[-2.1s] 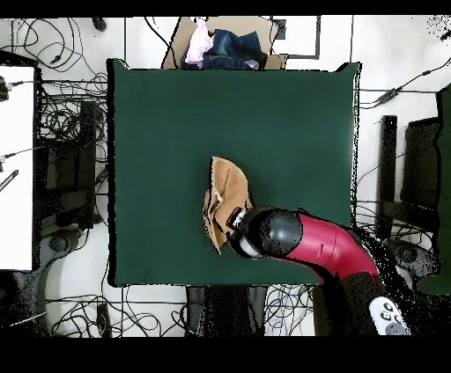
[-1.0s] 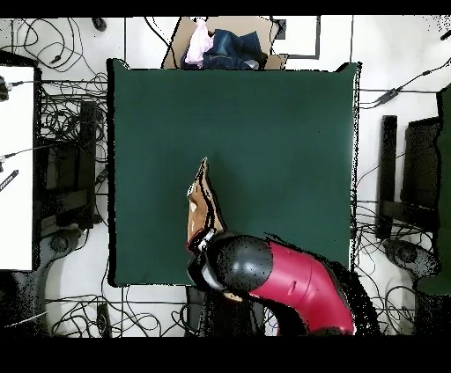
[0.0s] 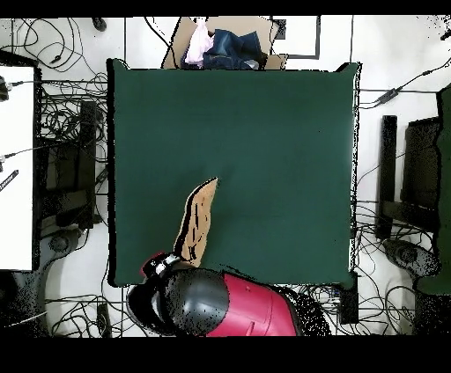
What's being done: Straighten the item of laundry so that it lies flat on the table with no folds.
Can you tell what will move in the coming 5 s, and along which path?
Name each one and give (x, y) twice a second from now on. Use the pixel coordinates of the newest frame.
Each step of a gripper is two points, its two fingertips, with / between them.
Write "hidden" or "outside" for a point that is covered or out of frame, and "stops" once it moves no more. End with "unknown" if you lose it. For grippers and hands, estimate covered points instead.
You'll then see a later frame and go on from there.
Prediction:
tan towel: (187, 243) (175, 246) (158, 219) (151, 195) (160, 187) (184, 185) (206, 184) (205, 176) (206, 162) (209, 149) (209, 142)
gripper: (176, 271)/(176, 271) (163, 276)/(163, 276) (144, 245)/(144, 245) (131, 214)/(131, 214) (141, 204)/(141, 204) (181, 195)/(181, 195) (216, 188)/(216, 188) (228, 170)/(228, 170) (235, 148)/(235, 148) (245, 125)/(245, 125) (245, 117)/(245, 117)

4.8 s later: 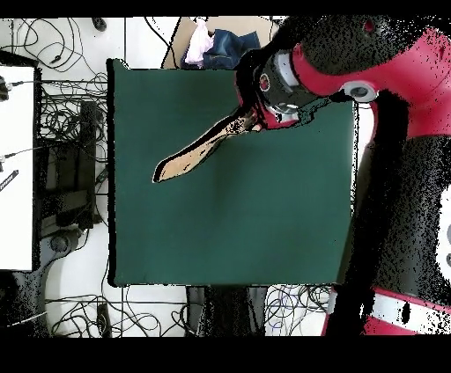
tan towel: (211, 143) (206, 140) (205, 135) (208, 134) (219, 140) (228, 147) (231, 152) (227, 155) (225, 162) (222, 171) (214, 177)
gripper: (248, 118)/(248, 118) (240, 112)/(240, 112) (236, 102)/(236, 102) (237, 111)/(237, 111) (235, 135)/(235, 135) (225, 151)/(225, 151) (209, 156)/(209, 156) (196, 170)/(196, 170) (199, 197)/(199, 197) (205, 213)/(205, 213) (184, 213)/(184, 213)

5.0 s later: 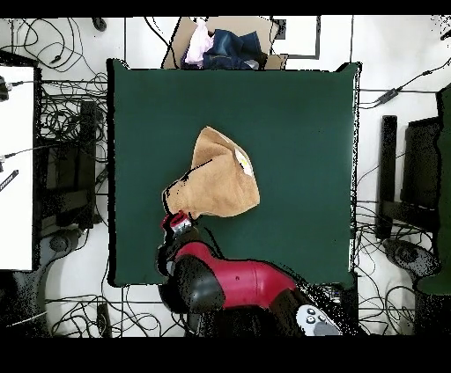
gripper: (183, 214)/(183, 214) (188, 225)/(190, 227) (186, 232)/(193, 242) (185, 227)/(194, 238) (206, 206)/(213, 219) (223, 171)/(230, 184) (243, 158)/(248, 171) (255, 154)/(261, 167) (251, 157)/(258, 169) stops

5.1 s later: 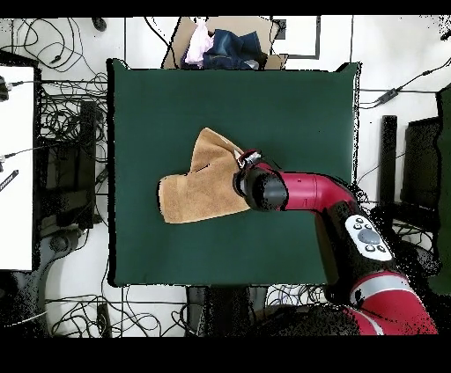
gripper: (251, 155)/(258, 166) (248, 155)/(255, 166) (245, 157)/(251, 168) (269, 159)/(277, 168) (278, 157)/(290, 156) (266, 145)/(278, 138) (250, 136)/(262, 130) (237, 134)/(249, 128) (226, 136)/(238, 130) (225, 142)/(236, 136) (225, 143)/(237, 137)

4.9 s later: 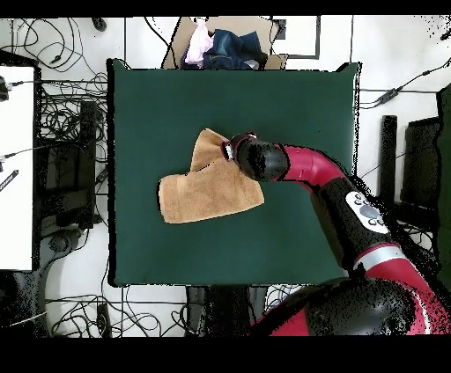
tan towel: (213, 182) (214, 182) (214, 181) (217, 180) (221, 177) (224, 174) (227, 173) stops
gripper: (225, 143)/(236, 137) (231, 141)/(231, 141) (230, 141)/(230, 141) (241, 138)/(241, 138) (252, 139)/(252, 139) (259, 138)/(259, 138) (268, 141)/(268, 141) (274, 145)/(274, 145) stops

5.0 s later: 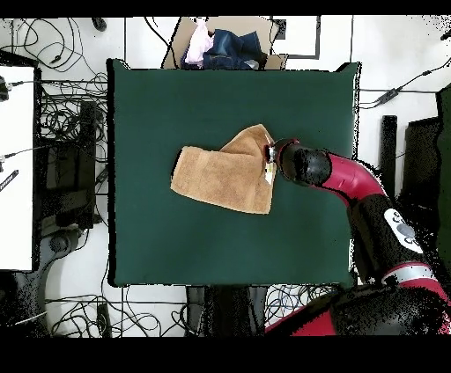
gripper: (273, 144)/(273, 144) (266, 142)/(278, 138) (268, 142)/(280, 138) (269, 153)/(282, 149) (266, 168)/(279, 164) (249, 167)/(262, 164) (248, 171)/(261, 170) (257, 187)/(270, 186) (255, 187)/(267, 186) (249, 190)/(261, 189) (250, 188)/(263, 187)

